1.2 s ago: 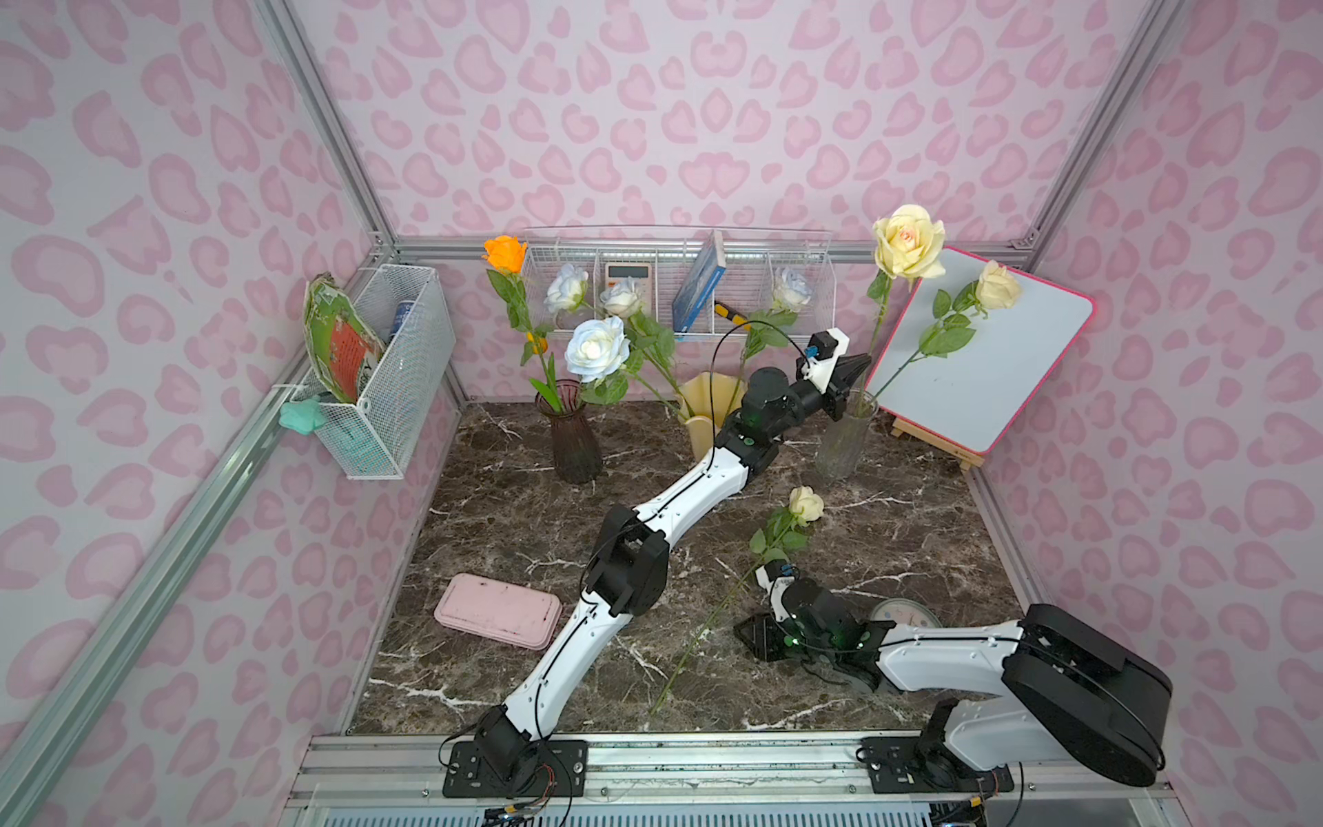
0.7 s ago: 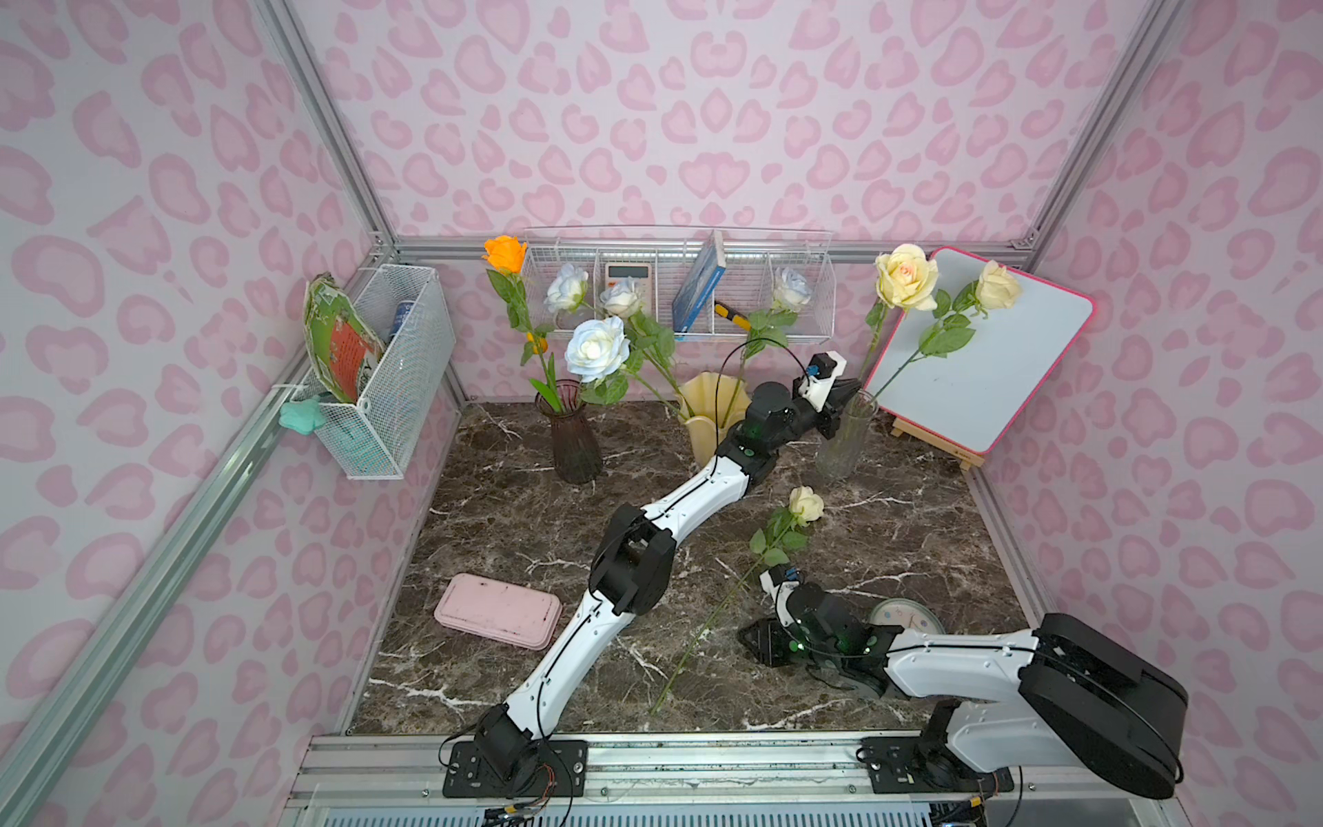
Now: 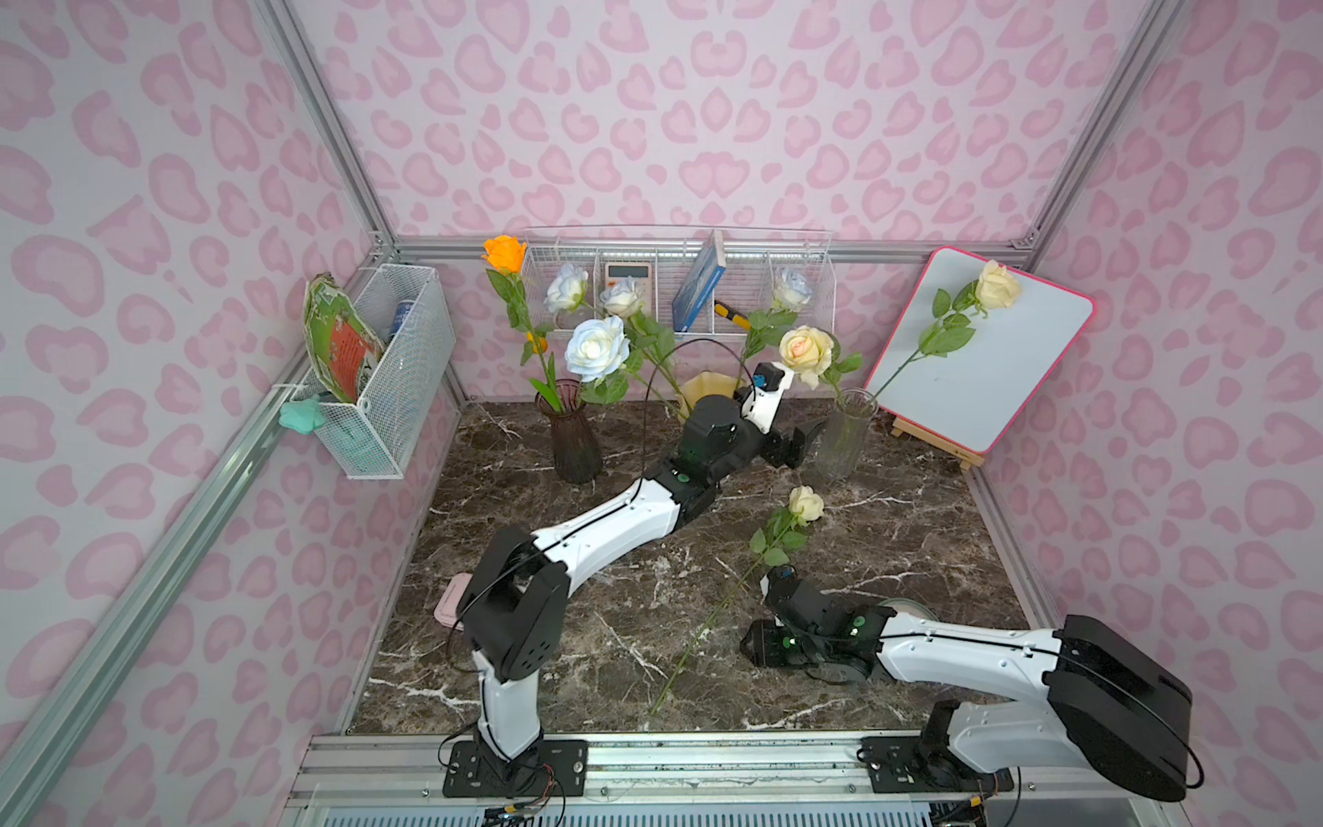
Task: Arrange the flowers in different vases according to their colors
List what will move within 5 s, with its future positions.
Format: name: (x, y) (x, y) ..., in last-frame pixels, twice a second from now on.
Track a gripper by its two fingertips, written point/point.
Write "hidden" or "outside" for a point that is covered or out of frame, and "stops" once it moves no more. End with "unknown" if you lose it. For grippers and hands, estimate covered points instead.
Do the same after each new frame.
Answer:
pale yellow long-stemmed rose: (752, 573) (752, 573) (752, 572) (752, 571) (754, 571) (754, 573) (754, 574) (775, 523) (831, 414) (935, 310) (954, 274)
robot's left gripper: (783, 394)/(823, 422) (715, 467)/(756, 489) (666, 510)/(710, 529) (655, 523)/(698, 544) (657, 527)/(700, 549) (656, 530)/(699, 552) (656, 531)/(698, 554) (661, 532)/(702, 554) (652, 547)/(693, 565) (661, 557)/(701, 574) (682, 565)/(719, 584)
robot's right gripper: (740, 648)/(762, 649) (736, 615)/(761, 619) (725, 598)/(750, 602) (728, 596)/(752, 600) (717, 580)/(741, 583) (730, 591)/(752, 594) (752, 593)/(754, 593) (759, 563)/(760, 563) (795, 475)/(797, 475) (911, 351)/(913, 352) (924, 293)/(926, 294)

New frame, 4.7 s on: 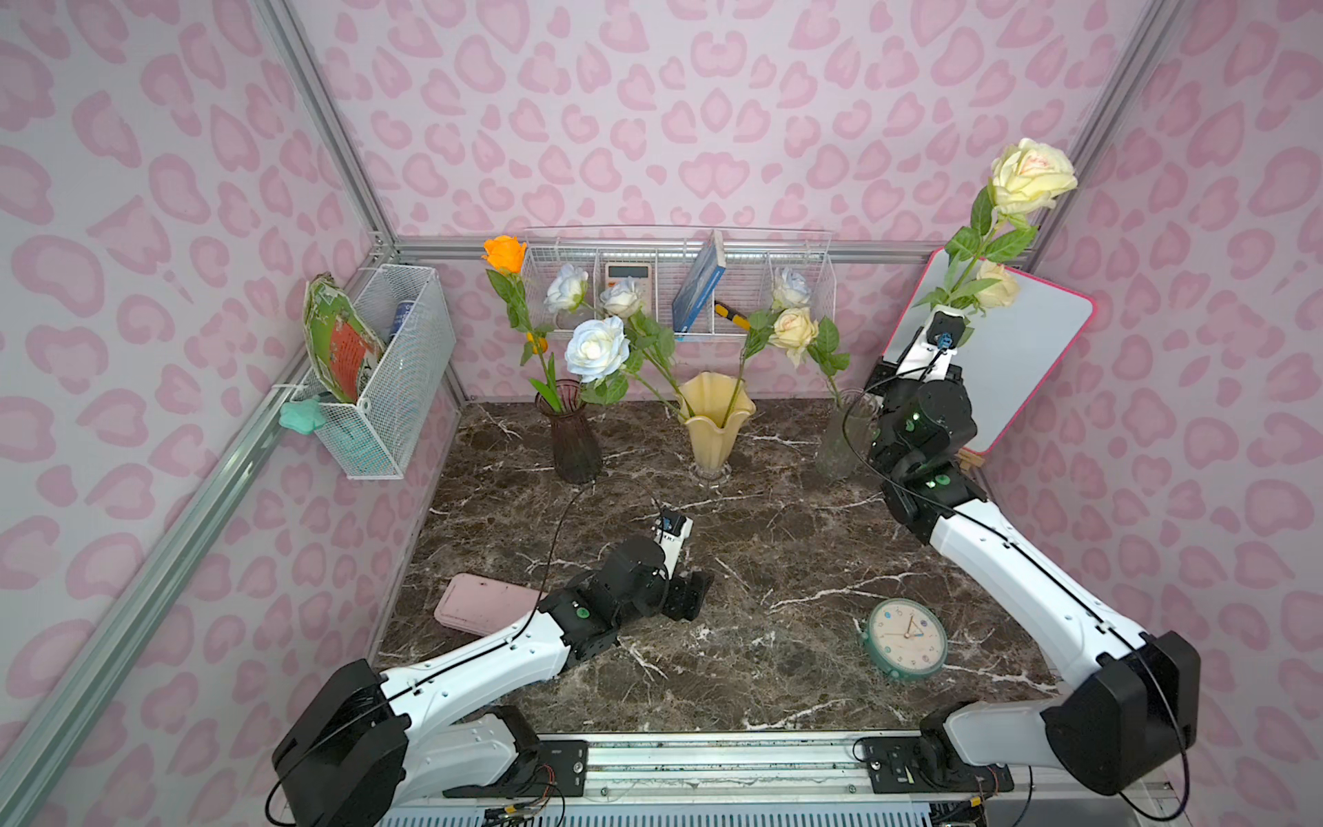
pale yellow long-stemmed rose: (969, 271) (941, 276) (927, 320) (937, 376) stops
robot's left gripper: (674, 559)/(713, 578) (686, 569)/(722, 588) (693, 565)/(728, 583) (650, 542)/(693, 559) (493, 528)/(553, 507) (471, 533)/(526, 512) (496, 528)/(547, 517) (493, 519)/(539, 507) stops
robot's right gripper: (922, 329)/(924, 330) (914, 283)/(916, 283) (882, 363)/(884, 364) (862, 405)/(900, 416) (891, 480)/(951, 496) (902, 520)/(962, 532) (890, 520)/(947, 526) (892, 503)/(949, 512) stops

